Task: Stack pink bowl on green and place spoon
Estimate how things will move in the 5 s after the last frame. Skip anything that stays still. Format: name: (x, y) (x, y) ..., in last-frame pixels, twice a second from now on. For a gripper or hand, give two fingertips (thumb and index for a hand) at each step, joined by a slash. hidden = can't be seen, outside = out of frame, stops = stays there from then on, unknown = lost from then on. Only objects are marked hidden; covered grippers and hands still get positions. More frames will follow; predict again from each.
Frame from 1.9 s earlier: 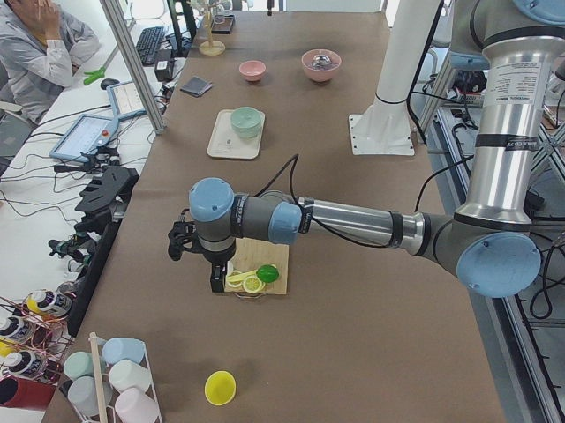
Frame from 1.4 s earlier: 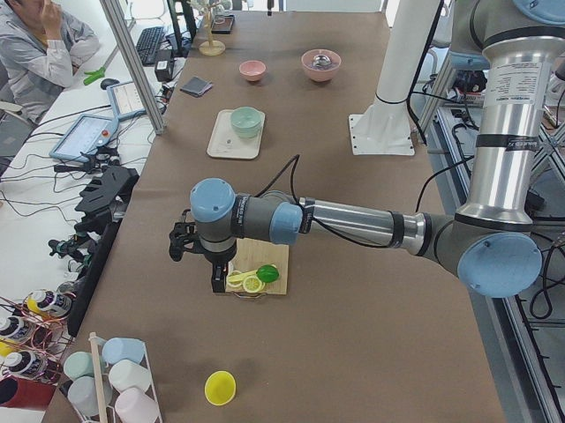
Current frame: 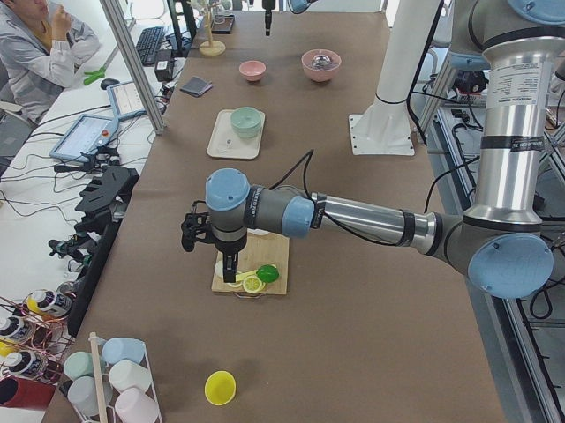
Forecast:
small pink bowl: (252, 71) (252, 71) (252, 71) (252, 71) (251, 71) (242, 71) (233, 71) (239, 90) (245, 108) (245, 111) (245, 114)
human hand: (55, 15)/(60, 6) (56, 17)/(61, 12) (49, 17)/(51, 10) (42, 17)/(41, 7) (35, 16)/(33, 4) (36, 15)/(34, 3) (37, 13)/(35, 2) (40, 13)/(39, 1) (43, 12)/(42, 1) (47, 14)/(49, 4) (52, 16)/(56, 8)
robot's left gripper: (231, 278)/(233, 247) (232, 276)/(232, 246) (233, 276)/(232, 246) (232, 276)/(231, 245) (231, 275)/(230, 244) (232, 268)/(233, 238) (240, 250)/(240, 225) (241, 246)/(242, 223) (240, 246)/(241, 222) (240, 245)/(241, 222) (242, 241)/(241, 219)
robot's right gripper: (268, 36)/(269, 29) (262, 57)/(263, 49) (255, 63)/(256, 56) (254, 65)/(256, 58) (254, 65)/(255, 64) (245, 59)/(245, 58) (240, 66)/(241, 66) (248, 91)/(248, 91) (252, 103)/(252, 103) stops

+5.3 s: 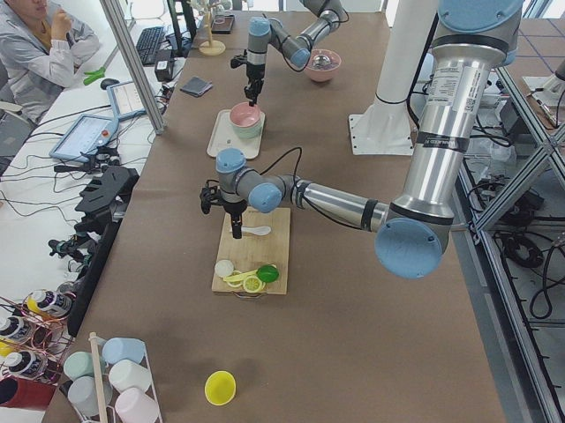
white spoon: (253, 231) (253, 231) (254, 229) (254, 226) (255, 222) (252, 185) (249, 143) (246, 120) (244, 120) stops
human hand: (55, 17)/(61, 10) (47, 15)/(51, 6) (44, 15)/(47, 5) stops
robot's left gripper: (238, 238)/(238, 217) (238, 236)/(239, 218) (240, 236)/(241, 222) (240, 233)/(241, 226) (242, 226)/(242, 222) (237, 185)/(237, 181) (242, 140)/(241, 137) (232, 114)/(231, 111) (224, 111)/(224, 108) (232, 118)/(232, 113) (226, 126)/(226, 108)
robot's right gripper: (252, 106)/(253, 105) (245, 96)/(253, 90) (245, 77)/(253, 72) (244, 70)/(252, 65) (242, 65)/(249, 60) (243, 47)/(249, 42) (253, 39)/(256, 33) (256, 39)/(259, 32) (256, 39)/(259, 32) (255, 39)/(258, 32) (253, 35)/(256, 28)

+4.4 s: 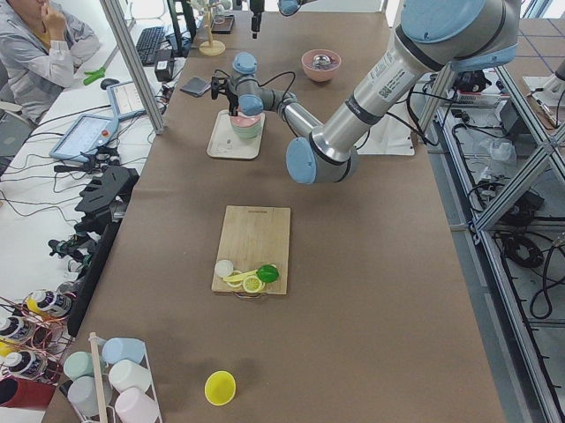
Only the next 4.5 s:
robot's left gripper: (231, 116)/(231, 113) (229, 121)/(228, 105) (221, 170)/(228, 151) (216, 248)/(232, 226) (226, 261)/(240, 236) (234, 274)/(246, 248) (236, 278)/(248, 250) stops
robot's right gripper: (255, 39)/(258, 32) (254, 36)/(257, 30) (253, 27)/(255, 19) (257, 13)/(255, 5) (259, 10)/(256, 4) (263, 10)/(260, 4) stops

